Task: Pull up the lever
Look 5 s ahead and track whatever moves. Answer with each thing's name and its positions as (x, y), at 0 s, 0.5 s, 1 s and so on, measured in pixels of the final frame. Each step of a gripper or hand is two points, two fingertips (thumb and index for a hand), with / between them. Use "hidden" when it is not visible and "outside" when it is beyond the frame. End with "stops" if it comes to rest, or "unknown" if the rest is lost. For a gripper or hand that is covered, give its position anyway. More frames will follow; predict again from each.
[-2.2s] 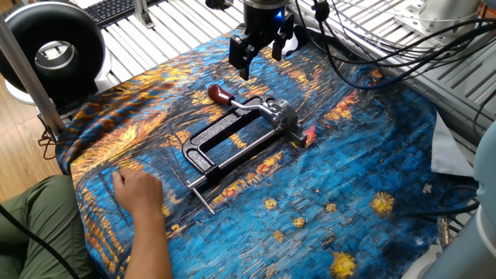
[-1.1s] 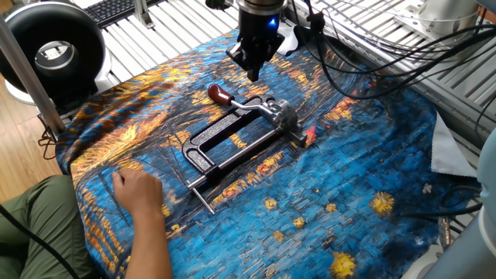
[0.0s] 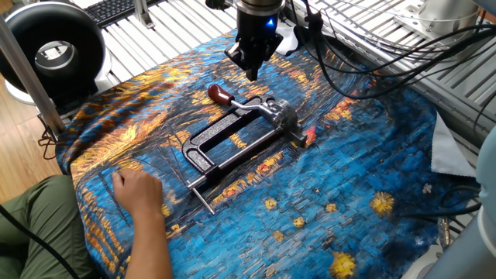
gripper: (251, 78)/(251, 78) (251, 78)/(251, 78) (250, 79)/(250, 78) (250, 78)/(251, 78) (250, 78)/(250, 78) (250, 79)/(250, 78) (250, 79)/(250, 79) (249, 79)/(250, 79) (251, 79)/(251, 78) (249, 78)/(254, 75) (239, 73)/(247, 69)

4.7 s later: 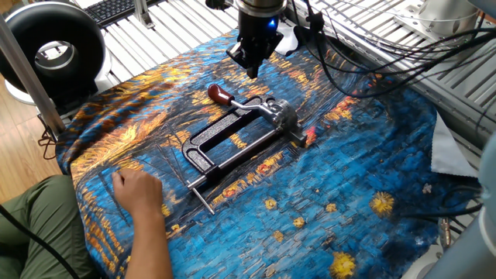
human hand: (115, 173)/(125, 170) (115, 173)/(125, 170) (115, 173)/(125, 170) (115, 173)/(125, 170) (115, 173)/(125, 170) (115, 173)/(125, 170) (115, 173)/(125, 170) (115, 173)/(125, 170) (115, 173)/(125, 170) (114, 173)/(123, 170) (76, 169)/(85, 164)
gripper: (247, 77)/(255, 74) (233, 71)/(242, 66) (223, 74)/(232, 68) (220, 76)/(233, 68) (216, 76)/(229, 68) (211, 83)/(224, 74) (208, 88)/(221, 78) (206, 92)/(219, 83) stops

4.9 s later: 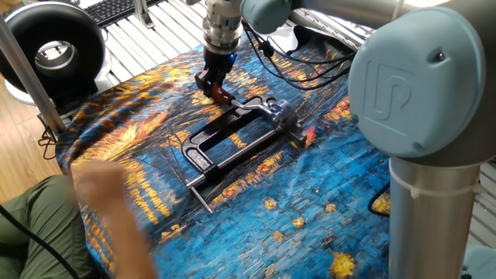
metal lever with red knob: (262, 114) (263, 114) (266, 114) (268, 112) (270, 110) (272, 108) stops
black C-clamp: (231, 144) (231, 144) (233, 144) (235, 145) (237, 145) (239, 146) (239, 147) stops
human hand: (76, 169)/(85, 164) outside outside outside (219, 160)/(240, 167) (219, 160)/(241, 167) (219, 162)/(242, 169) stops
gripper: (208, 94)/(218, 86) (210, 93)/(218, 86) (213, 89)/(221, 83) (217, 83)/(224, 77) (220, 75)/(227, 69) (224, 71)/(232, 65) (227, 69)/(235, 63) (231, 69)/(239, 64) (239, 69)/(245, 65) (238, 70)/(248, 62) (229, 71)/(242, 61)

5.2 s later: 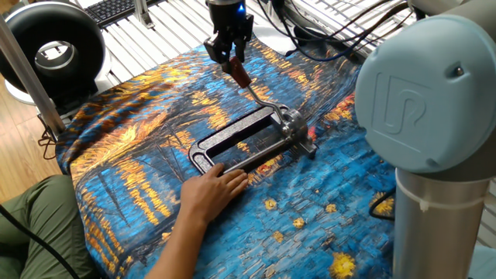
metal lever with red knob: (274, 109) (271, 107) (264, 105) stops
gripper: (227, 71)/(241, 60) (222, 71)/(236, 60) (211, 67)/(223, 58) (207, 65)/(222, 52) (216, 61)/(227, 52) (228, 57)/(229, 56) (228, 57)/(229, 57) (224, 55)/(224, 55) (225, 49)/(225, 49) (222, 46)/(222, 46) (217, 42)/(217, 42)

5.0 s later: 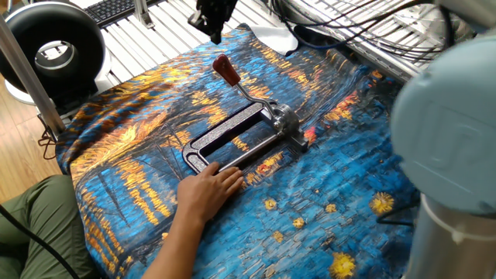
metal lever with red knob: (264, 105) (264, 105) (264, 105) (264, 105) (264, 105) (264, 105) (265, 105) (267, 105) (269, 106) (271, 106) (274, 106)
gripper: (216, 42)/(216, 42) (203, 42)/(203, 41) (198, 44)/(198, 44) (201, 53)/(201, 52) (205, 59)/(205, 59) (211, 64)/(212, 64) (216, 67)/(217, 67) (222, 68)/(222, 68) (228, 67)/(229, 67) (236, 65)/(236, 65) (243, 64)/(243, 64)

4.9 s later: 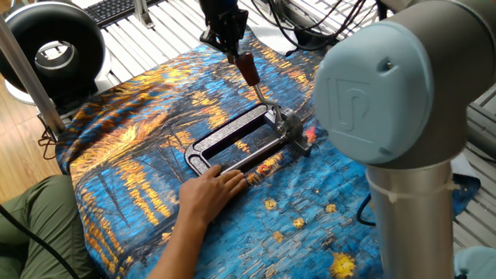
metal lever with red knob: (274, 106) (277, 107) (280, 108) (281, 109) (283, 110) (284, 111) (285, 112) (286, 113) stops
gripper: (242, 64)/(242, 63) (252, 65)/(253, 64) (259, 68)/(259, 68) (265, 73)/(265, 73) (269, 78)/(269, 78) (272, 82)/(272, 81) (273, 85)/(274, 84) (275, 88)/(275, 87) (278, 91)/(278, 90) (279, 92)/(279, 92) (275, 86)/(275, 86)

